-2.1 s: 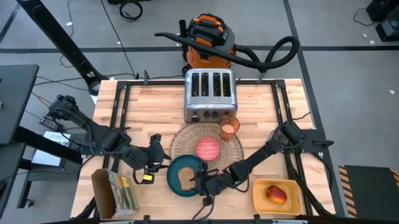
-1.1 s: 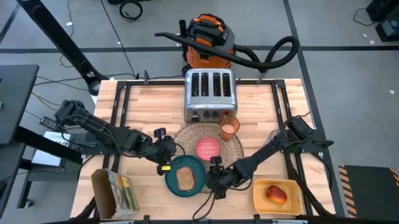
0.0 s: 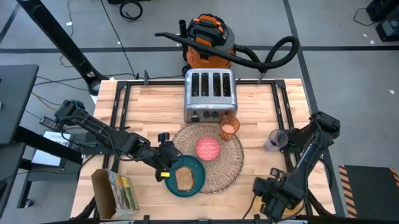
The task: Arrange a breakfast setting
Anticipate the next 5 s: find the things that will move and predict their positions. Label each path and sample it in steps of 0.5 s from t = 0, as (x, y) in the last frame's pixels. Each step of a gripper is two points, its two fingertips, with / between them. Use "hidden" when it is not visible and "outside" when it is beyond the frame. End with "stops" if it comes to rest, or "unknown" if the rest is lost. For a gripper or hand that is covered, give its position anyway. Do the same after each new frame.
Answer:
red apple: hidden hidden hidden hidden hidden hidden hidden (220, 167) (199, 146) hidden hidden
robot's left gripper: (178, 153)/(178, 160) (179, 154)/(179, 160) (179, 153)/(179, 160) (179, 153)/(179, 160) (179, 153)/(179, 160) (179, 153)/(179, 160) (176, 151)/(176, 158) (163, 144)/(163, 150) (157, 139)/(157, 145) stops
robot's right gripper: (265, 196)/(267, 189) (266, 192)/(269, 186) (265, 191)/(267, 185) (266, 190)/(267, 187) (266, 189)/(266, 189) (266, 194)/(266, 193) (252, 189)/(252, 188) (217, 165)/(217, 164) (192, 137)/(192, 137) (183, 129)/(184, 128) (183, 130)/(183, 129)

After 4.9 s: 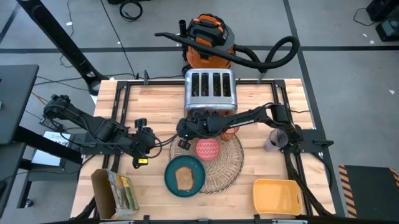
robot's left gripper: (156, 139)/(156, 146) (156, 140)/(156, 146) (157, 140)/(157, 147) (162, 141)/(163, 148) (164, 141)/(165, 148) stops
robot's right gripper: (183, 130)/(183, 129) (181, 130)/(183, 126) (193, 134)/(196, 128) (231, 140)/(234, 134) (252, 153)/(255, 147) (269, 157)/(272, 151) (273, 149)/(277, 144) (272, 145)/(276, 141) (270, 139)/(272, 136) (270, 137)/(273, 133) (268, 136)/(272, 132)

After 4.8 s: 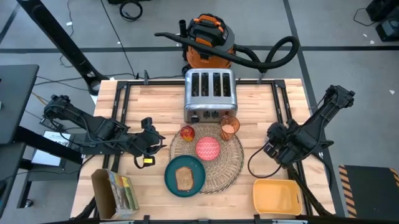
clear purple cup: (276, 141) hidden (273, 138) hidden (274, 136) (274, 136) (274, 136) hidden hidden (270, 138) (267, 140)
robot's right gripper: (269, 137)/(272, 133) (267, 135)/(270, 131) (259, 129)/(262, 125) (249, 140)/(252, 135) (258, 132)/(262, 128) (266, 131)/(270, 128) (266, 133)/(270, 130) (268, 133)/(272, 129) (273, 128)/(275, 126) (275, 127)/(275, 127) (271, 125)/(272, 125)

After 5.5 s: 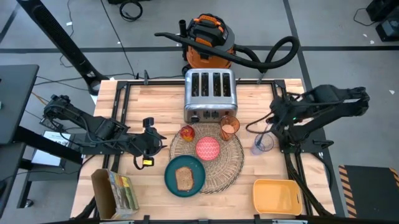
iridescent spoon: (264, 133) (249, 149) (235, 182) (233, 182) (240, 167) (240, 165) (240, 163) (237, 162) (233, 161) stops
robot's left gripper: (167, 139)/(167, 146) (169, 140)/(168, 147) (168, 149)/(167, 157) (166, 154)/(165, 161) stops
robot's right gripper: (269, 122)/(269, 122) (252, 139)/(252, 138) (236, 171)/(236, 170) (232, 172)/(232, 171) (241, 159)/(241, 158) (245, 157)/(245, 157) (240, 154)/(240, 154) (238, 150)/(238, 150) (237, 150)/(237, 150) (236, 151)/(236, 151) (236, 150)/(237, 147)

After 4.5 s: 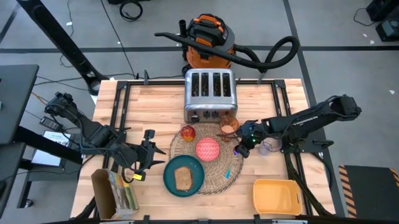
robot's left gripper: (166, 154)/(165, 162) (166, 154)/(165, 162) (166, 154)/(165, 162) (166, 154)/(165, 162) (170, 149)/(168, 156) (169, 142)/(168, 149) (167, 142)/(166, 149) (167, 142)/(166, 149) (167, 142)/(166, 149) (167, 145)/(165, 152) (167, 145)/(166, 152)
robot's right gripper: (236, 151)/(236, 151) (236, 150)/(237, 147) (236, 142)/(238, 139) (237, 146)/(239, 142) (237, 161)/(238, 157) (225, 176)/(228, 173) (228, 161)/(233, 161) (231, 157)/(235, 157) stops

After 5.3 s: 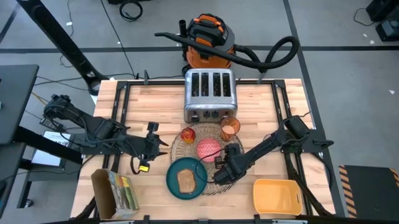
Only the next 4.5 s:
colorful cereal box: (117, 194) (117, 194) (117, 194) (117, 194) (117, 194) (115, 193) (112, 189) (121, 178) (134, 166) (134, 158)
robot's left gripper: (169, 146)/(167, 153) (159, 163)/(156, 171) (144, 192)/(144, 198) (117, 205)/(123, 207) (112, 196)/(119, 197) (112, 191)/(119, 192) (114, 187)/(114, 187) (119, 183)/(119, 183) (126, 172)/(126, 172) (121, 161)/(121, 161)
robot's right gripper: (231, 157)/(234, 157) (221, 154)/(224, 151) (214, 142)/(216, 138) (207, 134)/(208, 130) (210, 132)/(211, 129) (212, 137)/(213, 134) (213, 136)/(214, 133) (205, 158)/(205, 156) (190, 168)/(190, 167) (182, 165)/(183, 156)

